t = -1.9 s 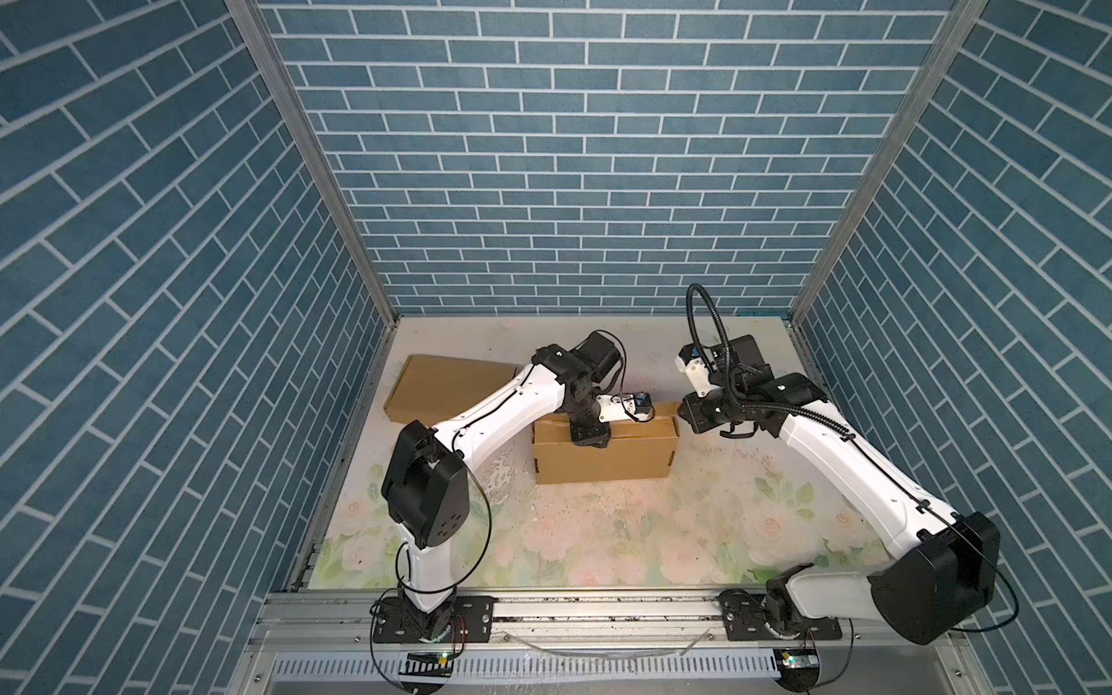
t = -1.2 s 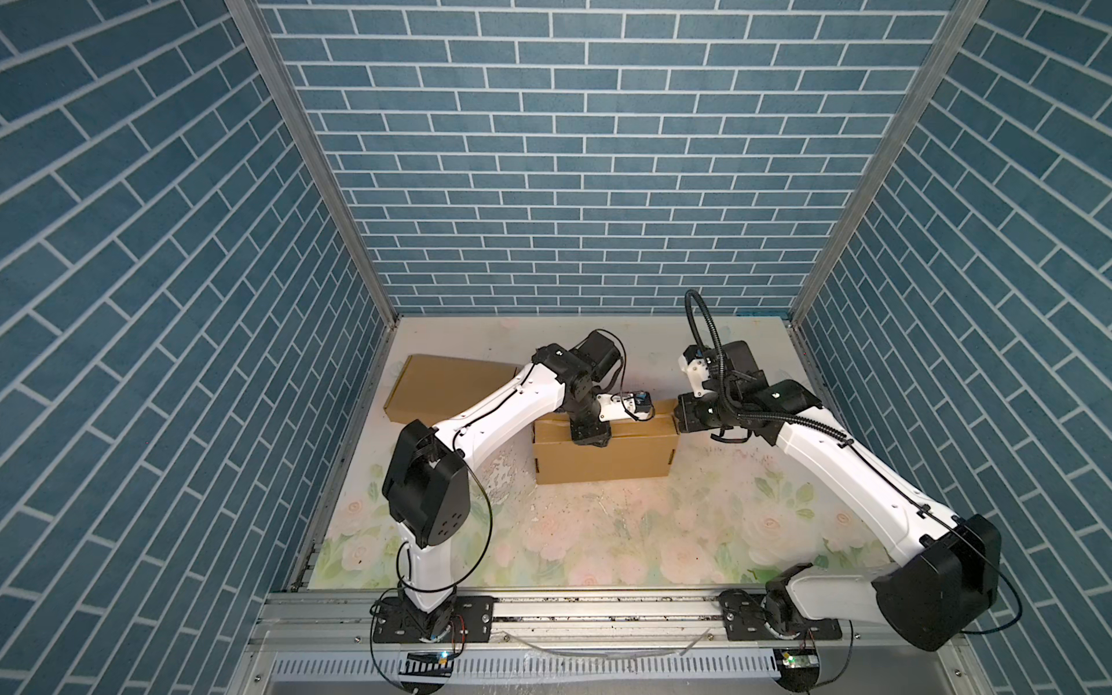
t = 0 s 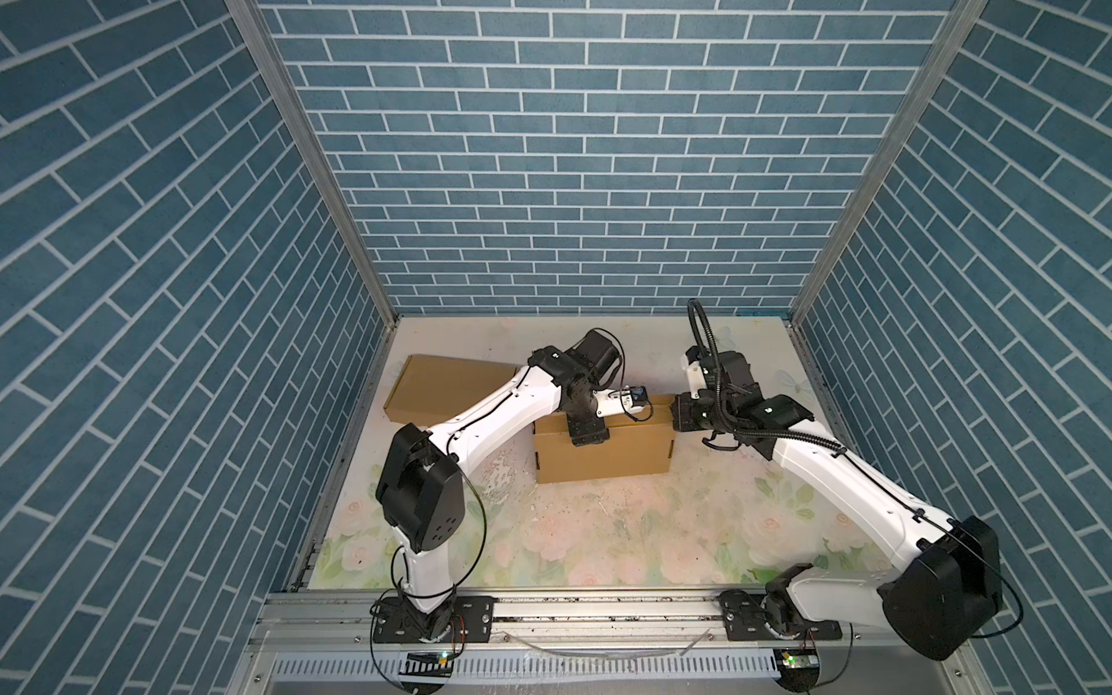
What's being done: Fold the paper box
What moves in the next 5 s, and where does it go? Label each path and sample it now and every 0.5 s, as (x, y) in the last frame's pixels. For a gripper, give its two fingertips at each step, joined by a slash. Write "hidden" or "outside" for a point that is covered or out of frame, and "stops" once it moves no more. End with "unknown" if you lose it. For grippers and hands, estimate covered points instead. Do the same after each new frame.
robot's left gripper: (594, 410)/(600, 442) (575, 391)/(588, 422) (511, 402)/(534, 418) (513, 406)/(528, 415) (524, 411)/(527, 412) (532, 411)/(533, 411) (536, 408)/(537, 409) (536, 410)/(537, 410) (535, 411)/(536, 411) (534, 404)/(535, 404) (530, 422)/(530, 422)

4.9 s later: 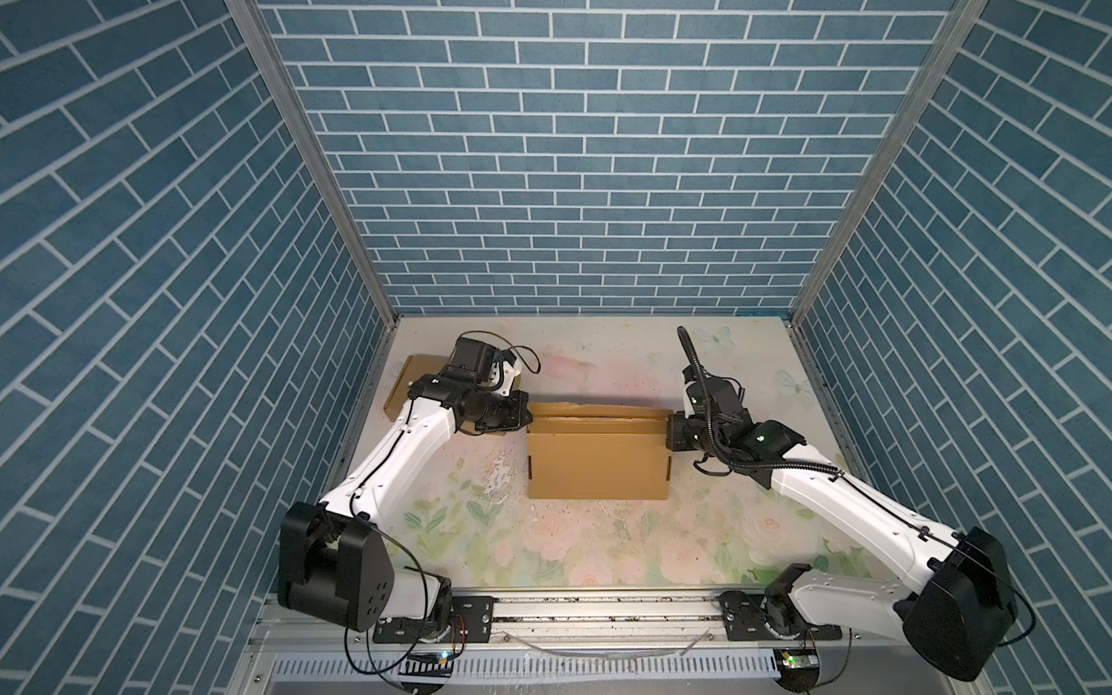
robot's left gripper: (531, 419)/(531, 419) (530, 422)/(530, 422) (539, 422)/(540, 422) (544, 421)/(545, 421) (545, 419)/(546, 419) (547, 420)/(548, 420) (532, 420)/(550, 421) (527, 409)/(548, 405) (529, 408)/(548, 403) (530, 426)/(542, 422) (529, 422)/(546, 416)
robot's right gripper: (670, 422)/(671, 422) (668, 426)/(692, 423) (652, 437)/(676, 406) (631, 443)/(646, 402) (623, 450)/(634, 410) (621, 449)/(628, 424) (619, 444)/(624, 426) (610, 450)/(616, 434) (608, 453)/(613, 438) stops

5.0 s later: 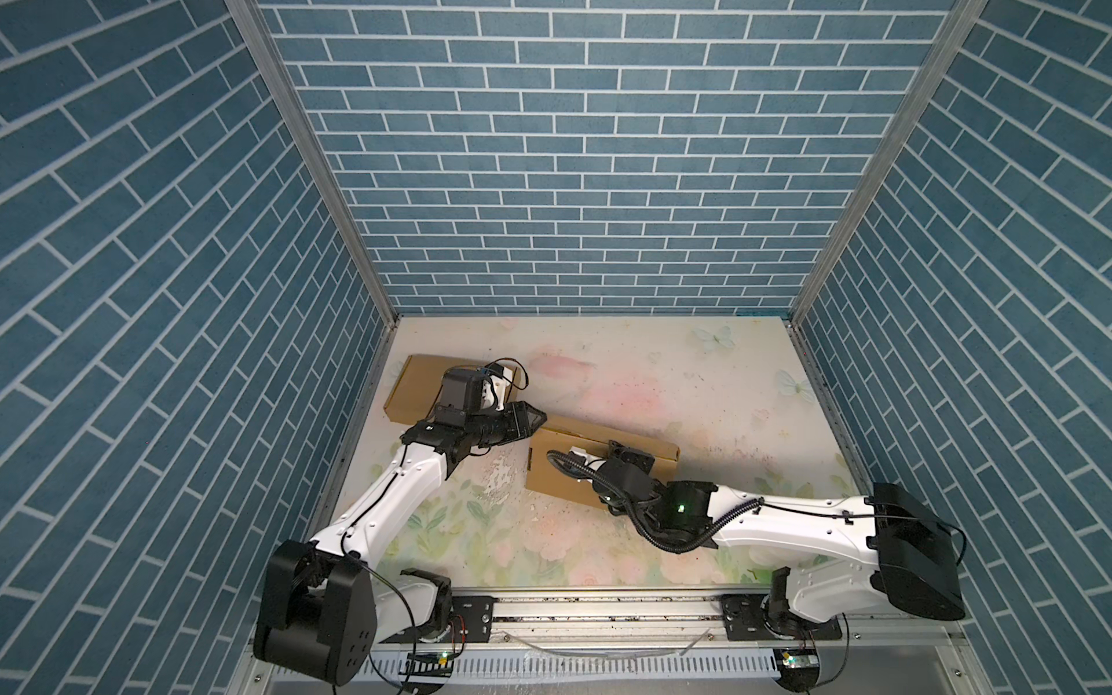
brown cardboard box: (603, 467) (601, 471) (601, 471) (600, 471) (599, 461) (602, 442) (606, 423) stops
robot's left gripper: (530, 422)/(546, 417) (533, 428)/(544, 425) (531, 431)/(542, 428) (531, 431)/(541, 428) (532, 420)/(541, 415) (540, 383)/(550, 378) (540, 407)/(551, 403) (540, 417)/(553, 412) (529, 437)/(548, 432) (535, 445)/(557, 442) (545, 437)/(565, 434)
robot's right gripper: (605, 459)/(612, 443) (613, 461)/(637, 431) (684, 441)/(710, 449) (666, 455)/(674, 465) (666, 439)/(672, 448) (674, 386)/(679, 394) (671, 405)/(677, 412) (669, 405)/(679, 416) (669, 420)/(685, 435) (666, 439)/(686, 453) (656, 432)/(669, 438)

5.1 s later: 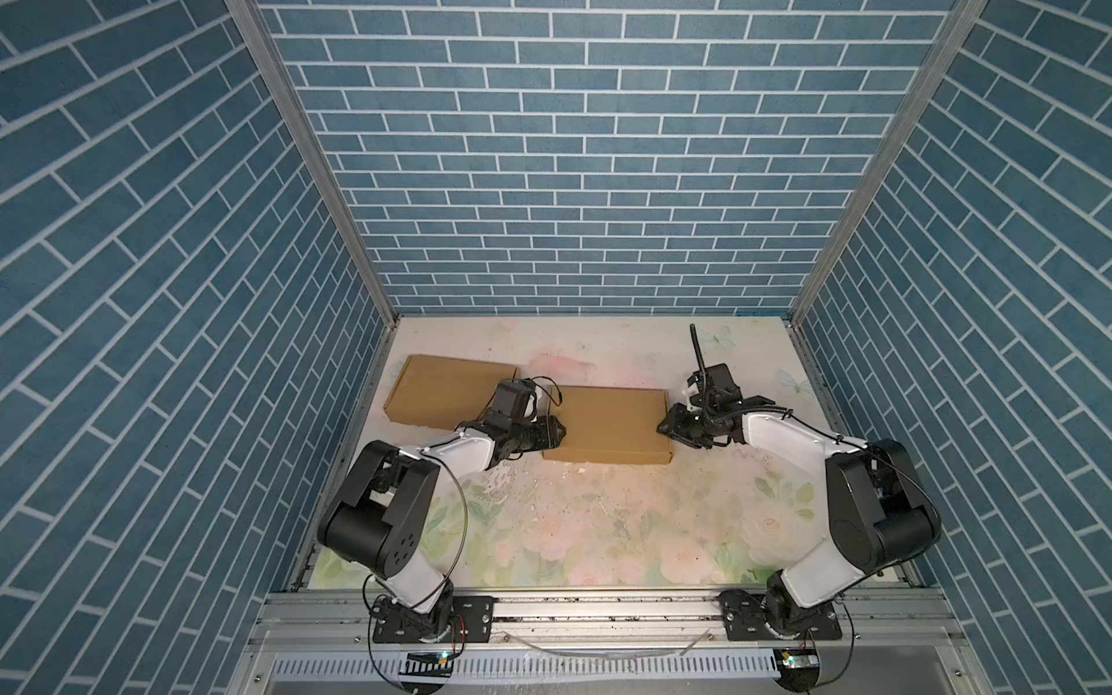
brown cardboard box: (608, 424) (610, 401) stops
robot's left gripper: (546, 435)/(566, 432) (549, 410)/(571, 407) (520, 397)/(550, 398) (448, 412)/(495, 417) (419, 424)/(464, 424) (423, 419)/(466, 415) (424, 412)/(467, 408) stops
robot's right gripper: (657, 429)/(669, 435) (656, 403)/(670, 409) (678, 387)/(700, 396) (739, 398)/(773, 405) (765, 413)/(798, 423) (753, 410)/(787, 418) stops

